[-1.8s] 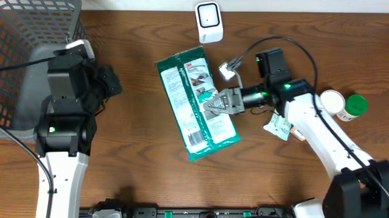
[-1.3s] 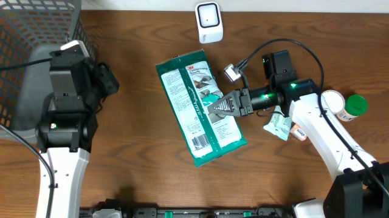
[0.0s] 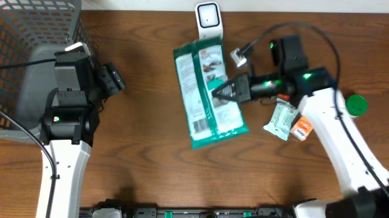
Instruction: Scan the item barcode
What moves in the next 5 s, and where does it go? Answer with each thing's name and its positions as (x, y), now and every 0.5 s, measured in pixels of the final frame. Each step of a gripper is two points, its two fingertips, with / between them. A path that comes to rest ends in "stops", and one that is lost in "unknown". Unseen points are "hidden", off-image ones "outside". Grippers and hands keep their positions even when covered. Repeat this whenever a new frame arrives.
green 3M packet: (210, 93) (237, 65) (184, 57) (175, 33) (176, 10) (177, 10) (177, 15) (177, 22) (183, 13) (210, 20) (236, 36)
robot's right gripper: (215, 92)/(215, 92) (244, 73)/(244, 73) (210, 66)/(210, 66) (184, 37)/(184, 37) (189, 4)/(189, 4) (182, 14)/(182, 14) (184, 24)/(184, 24) (184, 31)/(184, 31) (191, 14)/(191, 14) (192, 7)/(192, 7) (240, 38)/(240, 38)

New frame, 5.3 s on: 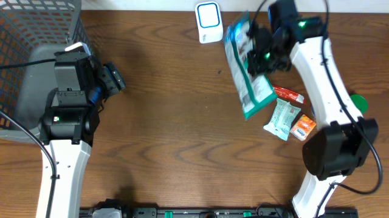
green 3M packet: (249, 66) (239, 95) (236, 98) stops
robot's right gripper: (248, 74)/(248, 74) (232, 95)/(256, 96) (248, 83)/(273, 87) (248, 83)/(273, 87) (274, 61)/(308, 59) (309, 134)/(354, 127) (296, 129)/(337, 121) (292, 117)/(331, 113) (277, 124)/(310, 121) stops

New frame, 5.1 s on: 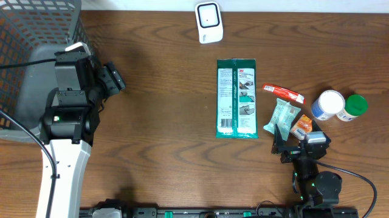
robot's left gripper: (87, 79)/(113, 68) (65, 102)/(96, 90) (61, 155)/(92, 145) (62, 132)/(92, 125) (79, 117)/(103, 112) (98, 127)/(120, 121) (101, 125)/(128, 123) stops

